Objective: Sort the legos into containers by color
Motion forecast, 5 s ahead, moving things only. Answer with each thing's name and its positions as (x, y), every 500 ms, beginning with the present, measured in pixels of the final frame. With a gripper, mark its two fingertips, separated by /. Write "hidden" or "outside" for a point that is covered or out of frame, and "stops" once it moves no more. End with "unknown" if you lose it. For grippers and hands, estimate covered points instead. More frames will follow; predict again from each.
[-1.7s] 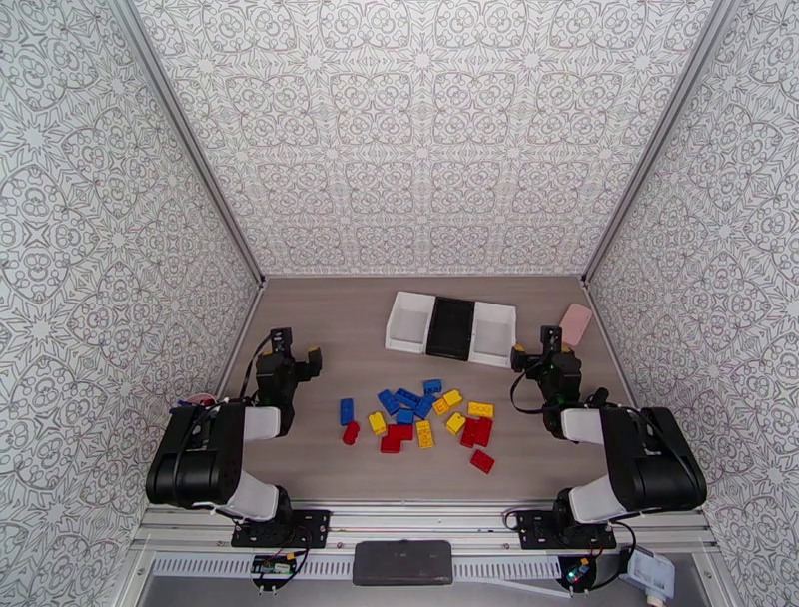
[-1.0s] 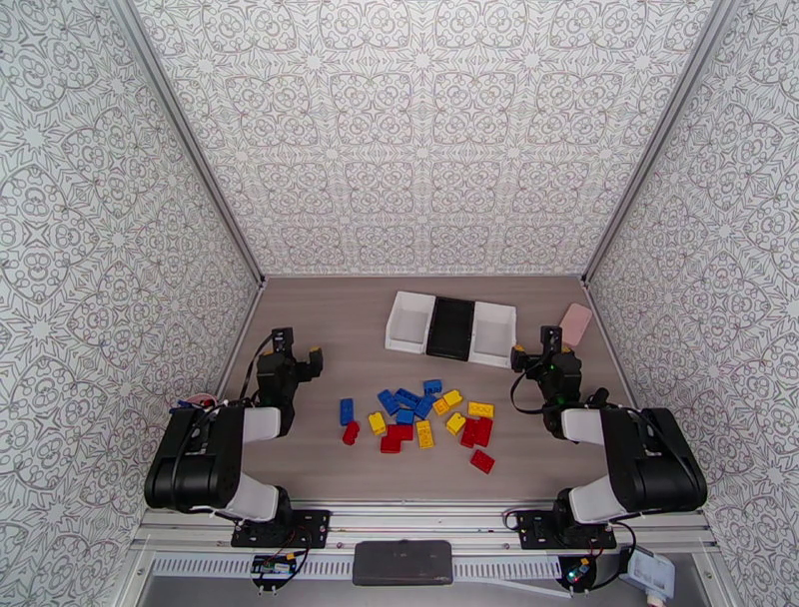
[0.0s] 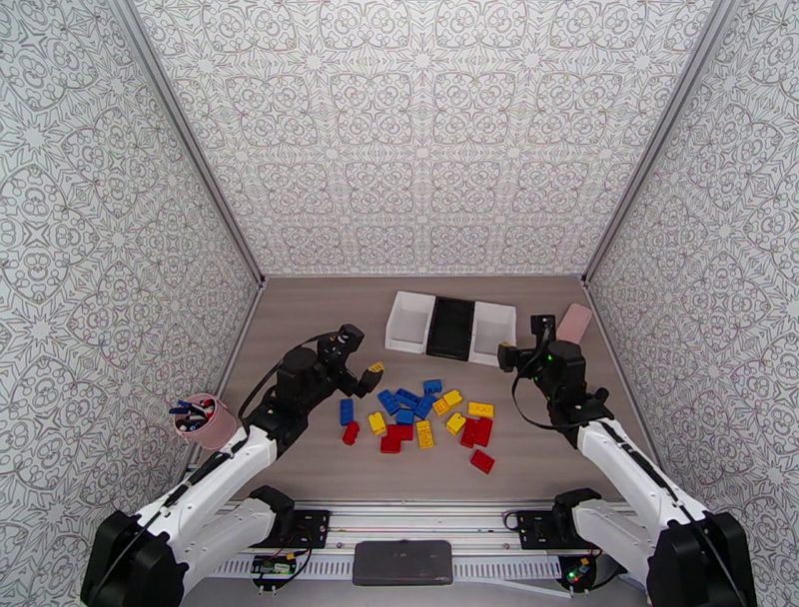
long yellow lego brick: (481, 410) (481, 410) (481, 410) hidden hidden hidden hidden hidden (488, 345) hidden hidden
left gripper: (342, 336)/(382, 363) (379, 366)/(404, 399) (401, 384)/(417, 422) (402, 386)/(418, 424) (403, 388)/(418, 427) (403, 384)/(420, 422) (402, 378)/(423, 415) (396, 372)/(424, 405) (382, 366)/(417, 396) (333, 383)/(375, 385) (328, 402)/(359, 403)
right gripper: (503, 343)/(554, 342) (483, 382)/(525, 382) (471, 407)/(504, 407) (471, 409)/(497, 409) (472, 411)/(491, 411) (471, 392)/(489, 392) (474, 361)/(493, 362) (480, 331)/(503, 332) (477, 326)/(513, 329) (439, 352)/(471, 324) (404, 411)/(423, 357)

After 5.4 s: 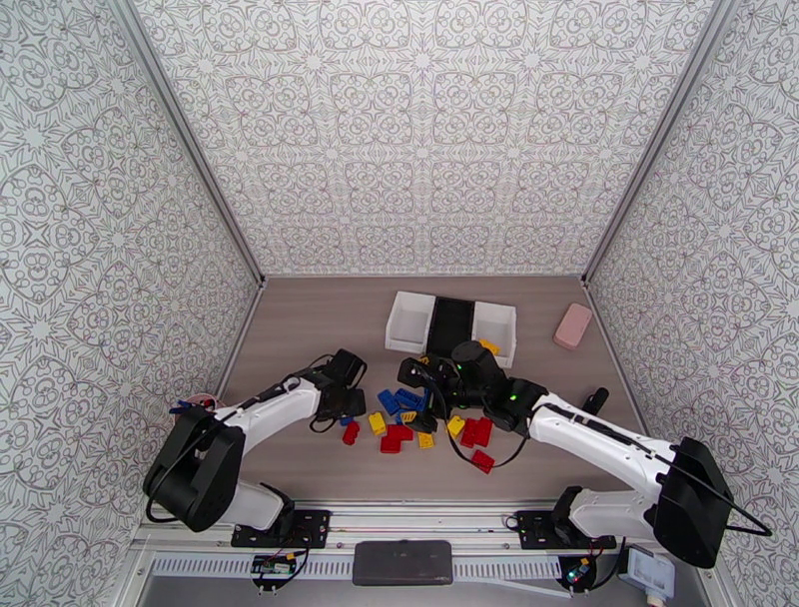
long blue lego brick: (346, 411) (346, 411) hidden hidden (411, 307) (414, 327) stops
left gripper: (331, 413)/(357, 413) (342, 403)/(358, 403) (350, 373)/(367, 374) (370, 347)/(386, 348) (393, 321)/(409, 322) (392, 313)/(422, 316) (372, 328)/(412, 336) (373, 352)/(408, 372) (389, 375)/(413, 409) (393, 380)/(415, 416) (393, 380)/(416, 417)
right gripper: (402, 416)/(419, 361) (403, 414)/(423, 358) (405, 408)/(427, 354) (411, 398)/(439, 349) (417, 387)/(452, 343) (428, 372)/(471, 337) (443, 372)/(483, 356) (447, 384)/(480, 375) (444, 398)/(471, 386) (444, 401)/(465, 390) (446, 400)/(461, 391)

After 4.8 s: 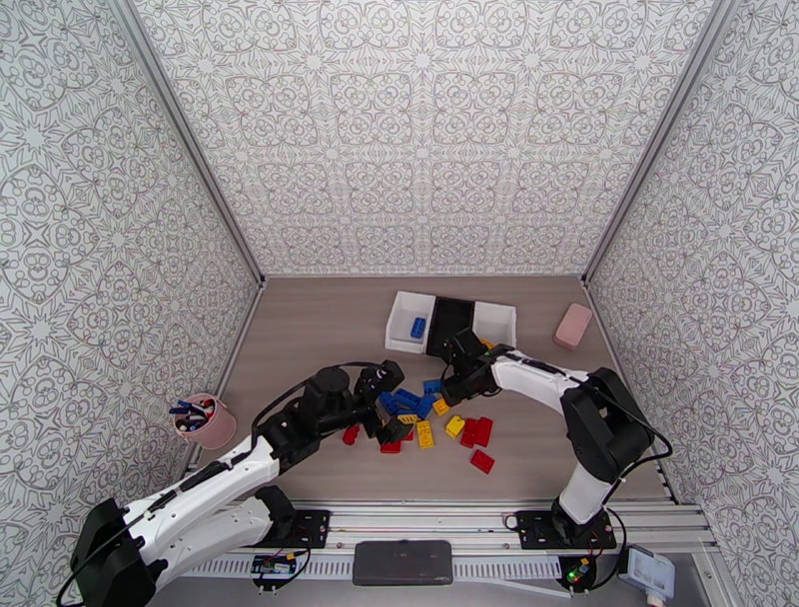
small red lego brick: (351, 432) (351, 432) (351, 432) (351, 432) (351, 432) (351, 432) (351, 432) (351, 432) (351, 432) hidden (411, 338)
left gripper: (393, 380)/(416, 417) (393, 380)/(416, 417) (400, 374)/(423, 410) (405, 372)/(429, 406) (411, 370)/(436, 403) (361, 392)/(397, 408) (332, 423)/(366, 426) (338, 430)/(361, 432) (346, 422)/(361, 424) (369, 379)/(383, 382) (400, 336)/(416, 342)
right gripper: (446, 400)/(461, 391) (446, 400)/(461, 391) (458, 374)/(473, 366) (471, 352)/(492, 349) (483, 332)/(512, 333) (452, 367)/(483, 346) (423, 407)/(444, 363) (421, 410)/(441, 367) (418, 410)/(438, 366) (424, 396)/(449, 357) (440, 380)/(474, 351)

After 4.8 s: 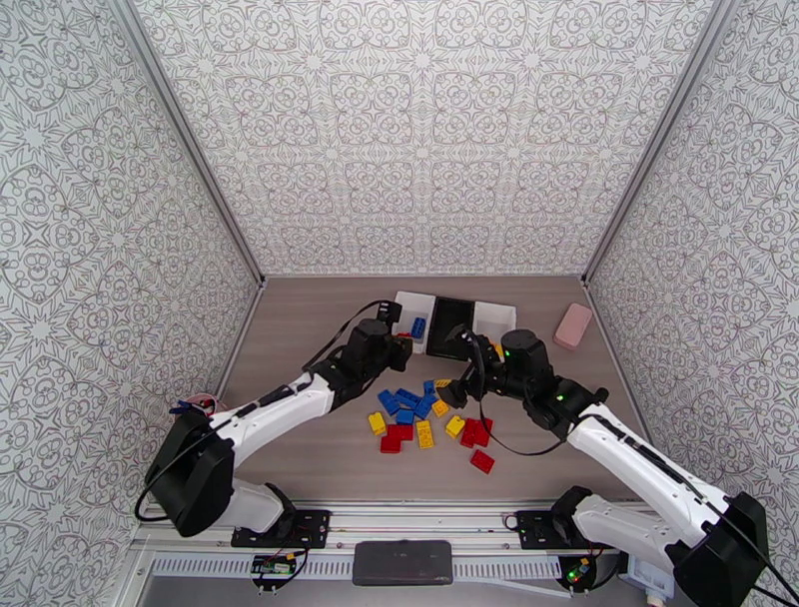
small red lego brick: (403, 340) (422, 335) (440, 331) (458, 326) (458, 326) (458, 326) (458, 326) (458, 326) (458, 326) (458, 326) hidden
left gripper: (396, 341)/(409, 345) (407, 330)/(426, 339) (417, 318)/(442, 333) (428, 307)/(458, 327) (424, 351)/(447, 384) (424, 386)/(438, 422) (425, 396)/(438, 432) (426, 400)/(438, 436) (422, 389)/(437, 425) (418, 379)/(436, 414) (409, 367)/(436, 399)
right gripper: (434, 382)/(467, 348) (449, 376)/(485, 354) (464, 371)/(503, 359) (478, 365)/(521, 365) (483, 399)/(519, 404) (480, 424)/(509, 429) (482, 430)/(504, 434) (484, 432)/(501, 435) (474, 395)/(490, 395) (463, 357)/(479, 355) (448, 331)/(464, 328)

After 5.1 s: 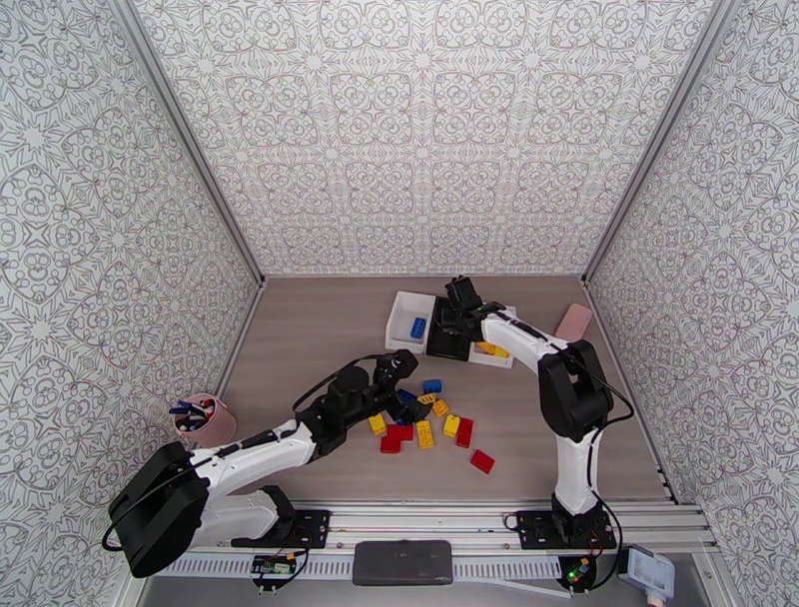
small blue lego brick: (432, 386) (432, 386) (432, 386) hidden hidden hidden hidden hidden hidden (407, 337) (407, 337)
left gripper: (407, 365)/(436, 396) (408, 367)/(436, 398) (398, 378)/(418, 413) (394, 381)/(413, 417) (389, 384)/(408, 420) (384, 381)/(407, 415) (367, 366)/(400, 394) (357, 358)/(394, 384) (371, 372)/(397, 403) (391, 391)/(402, 430) (391, 391)/(402, 430)
right gripper: (444, 326)/(461, 323) (444, 329)/(473, 325) (442, 353)/(474, 352) (432, 370)/(459, 368) (423, 386)/(444, 384) (420, 381)/(439, 379) (407, 344)/(426, 343) (402, 322)/(421, 322) (418, 342)/(442, 338) (437, 371)/(468, 363) (426, 406)/(455, 395)

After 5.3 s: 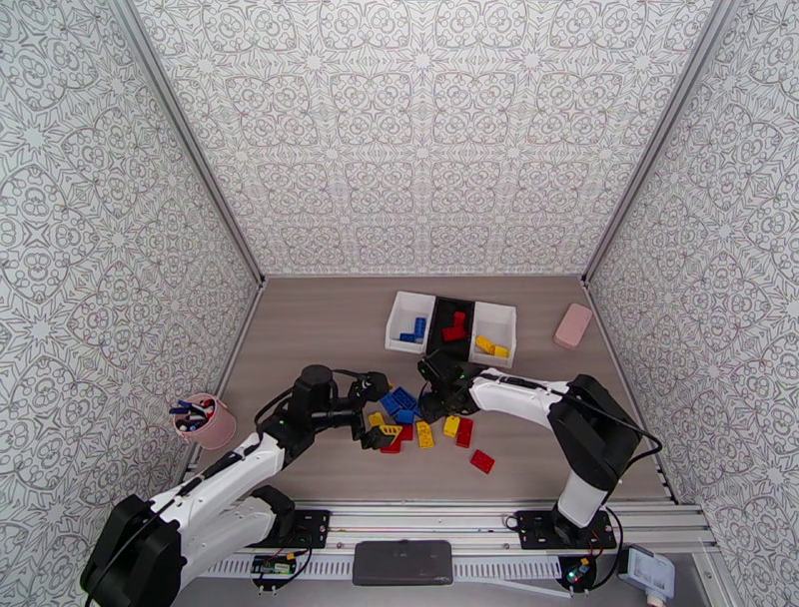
left gripper: (391, 391)/(402, 430) (391, 391)/(402, 430) (391, 391)/(402, 430) (400, 388)/(414, 426) (411, 379)/(430, 414) (422, 369)/(445, 401) (425, 360)/(455, 391) (396, 359)/(434, 389) (376, 372)/(406, 383) (376, 390)/(400, 383) (380, 401)/(397, 393)
right gripper: (426, 415)/(451, 402) (432, 415)/(448, 405) (434, 415)/(449, 406) (443, 396)/(458, 388) (456, 372)/(474, 367) (469, 349)/(491, 346) (479, 331)/(506, 331) (469, 339)/(506, 333) (442, 355)/(475, 326) (439, 369)/(469, 333) (439, 370)/(469, 334)

